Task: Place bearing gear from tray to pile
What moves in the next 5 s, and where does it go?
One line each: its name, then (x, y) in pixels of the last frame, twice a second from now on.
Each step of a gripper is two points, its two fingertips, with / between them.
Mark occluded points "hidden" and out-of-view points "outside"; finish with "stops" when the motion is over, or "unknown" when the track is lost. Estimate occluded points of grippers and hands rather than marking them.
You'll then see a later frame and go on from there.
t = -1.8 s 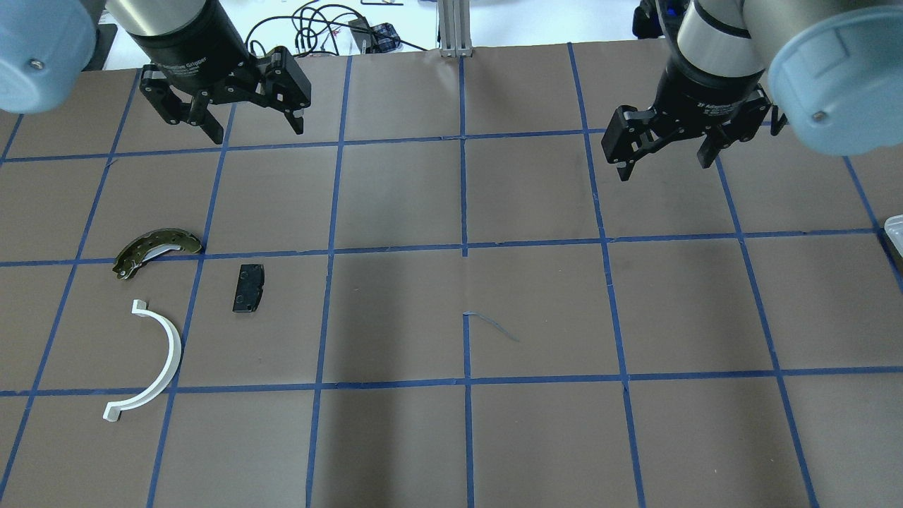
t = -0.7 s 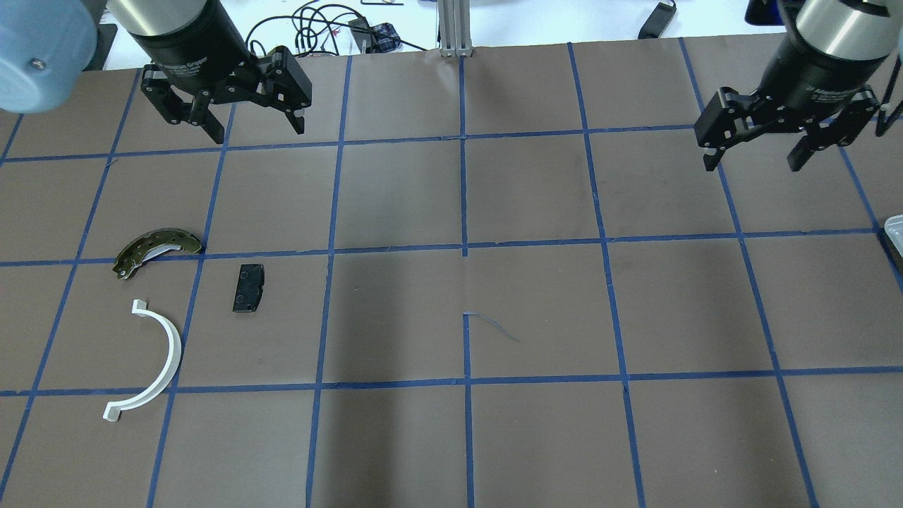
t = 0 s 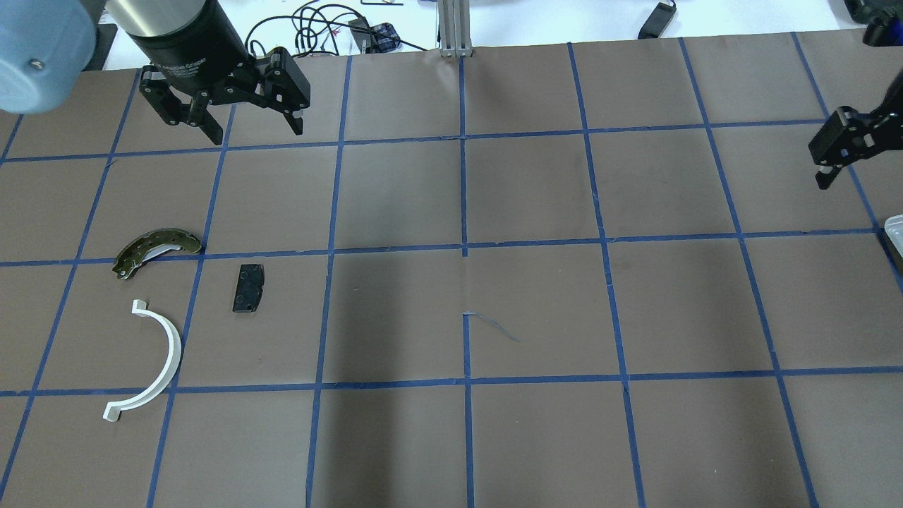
robot's right gripper: (829, 184)/outside outside outside outside outside outside outside outside outside outside outside

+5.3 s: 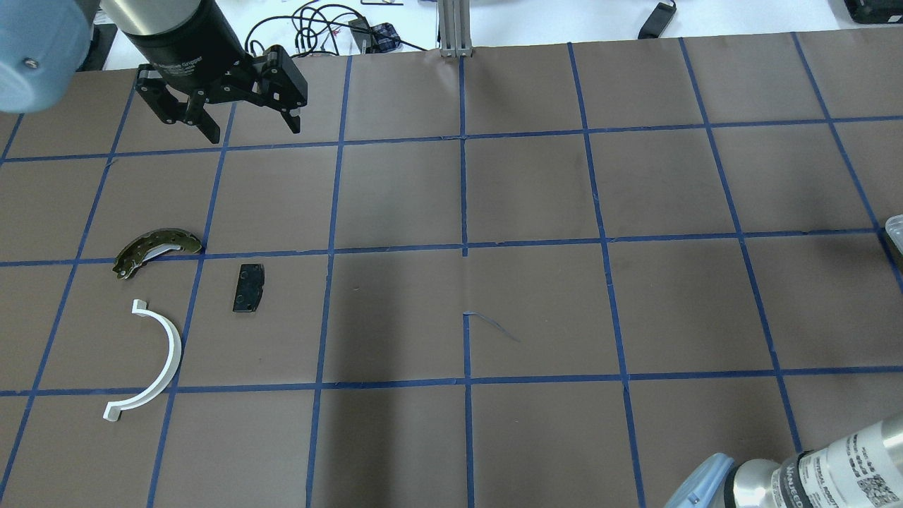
small black bearing gear: hidden hidden hidden hidden (460, 268) (450, 286) (443, 298) stops
robot's left gripper: (221, 137)/(294, 127) (221, 137)/(294, 127) (221, 138)/(294, 128) (220, 138)/(294, 129) (221, 140)/(294, 130) (222, 144)/(295, 135) (250, 175)/(318, 165) (331, 227)/(387, 219) (396, 276)/(448, 271) (410, 292)/(461, 289) (417, 297)/(462, 294)
robot's right gripper: outside (863, 212)/(877, 210) (718, 198)/(733, 198) (561, 228)/(576, 231) (474, 254)/(487, 257) (442, 280)/(460, 284) (455, 248)/(500, 253) (579, 218)/(638, 221) (759, 200)/(821, 196) outside outside

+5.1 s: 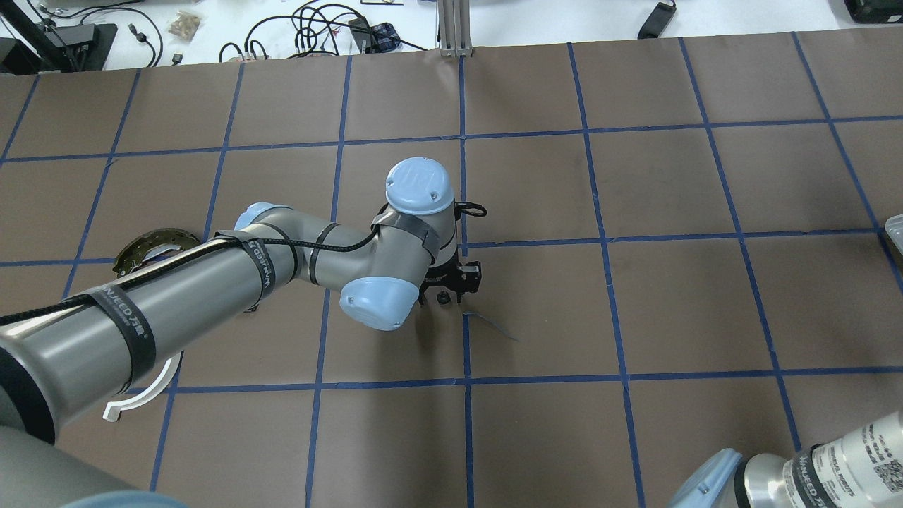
small black bearing gear: (443, 298) (440, 291) (403, 264) (325, 247) (277, 273) (229, 298) (203, 312) stops
robot's left gripper: (419, 298)/(461, 295) (433, 296)/(449, 295) (407, 263)/(423, 261) (305, 246)/(322, 245) (208, 267)/(225, 267) (193, 303)/(209, 303) (191, 306)/(220, 306) (162, 262)/(212, 264) (160, 206)/(219, 206) (180, 184)/(250, 178) (186, 183)/(259, 176)

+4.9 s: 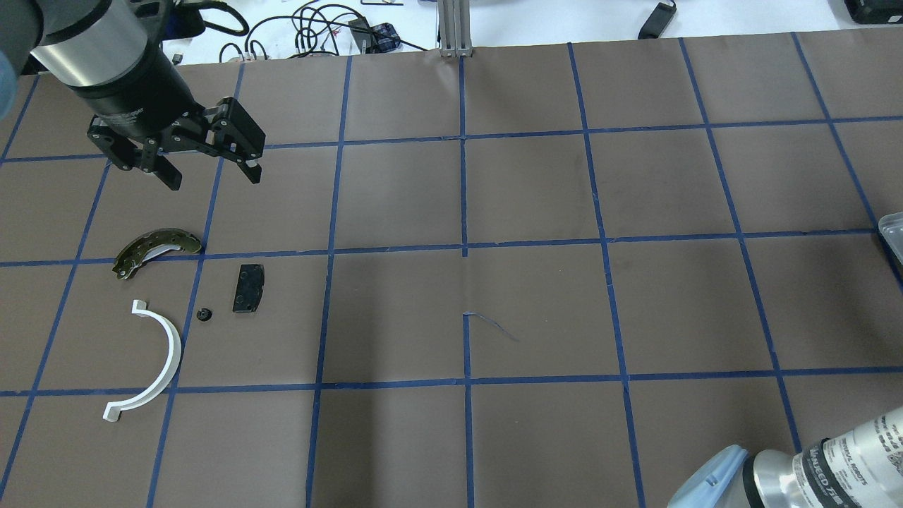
small black bearing gear: hidden hidden hidden hidden hidden (473, 260) (434, 281) (424, 294) stops
robot's left gripper: (184, 184)/(257, 177) (210, 167)/(283, 164) (212, 159)/(286, 156) (210, 160)/(284, 157) (211, 165)/(285, 162) (214, 169)/(288, 166) (218, 170)/(290, 167) (223, 176)/(294, 173) (263, 212)/(326, 208) (343, 255)/(398, 250) (388, 288)/(439, 281)
robot's right gripper: outside outside outside (783, 194)/(796, 193) (612, 198)/(627, 199) (488, 248)/(501, 251) (430, 278)/(443, 282) (421, 275)/(452, 284) (490, 219)/(545, 227) (596, 198)/(666, 200) (620, 190)/(701, 192)

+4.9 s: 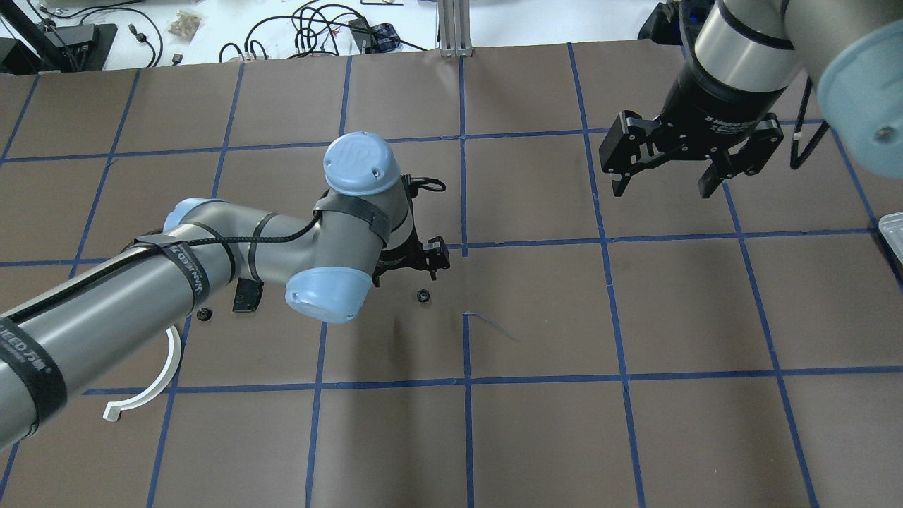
small black bearing gear: (423, 296) (423, 296) (423, 296) (423, 294) (398, 274) (326, 254) (243, 253) (212, 270) (208, 281) stops
robot's left gripper: (379, 280)/(430, 274) (398, 300)/(446, 293) (405, 302)/(446, 297) (419, 298)/(437, 296) (408, 279)/(424, 278) (322, 249)/(339, 248) (236, 251)/(252, 253) (200, 270)/(216, 271) (203, 286)/(219, 287) (192, 276)/(228, 279) (165, 215)/(218, 221)
robot's right gripper: (617, 190)/(697, 192) (620, 194)/(699, 190) (624, 191)/(701, 181) (625, 191)/(703, 182) (635, 189)/(714, 185) stops

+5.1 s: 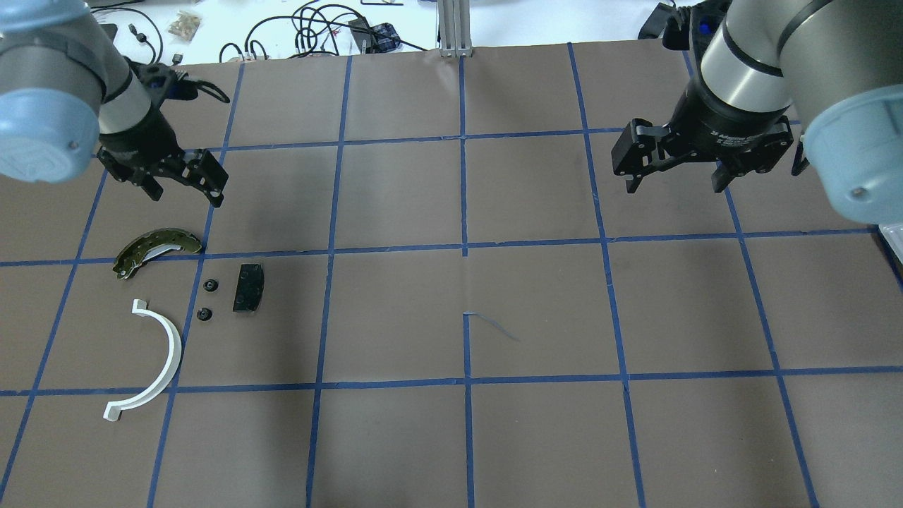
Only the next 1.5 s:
robot's left gripper: (163, 197)/(219, 202) (185, 156)/(254, 151) (206, 184)/(281, 177) (216, 193)/(293, 186)

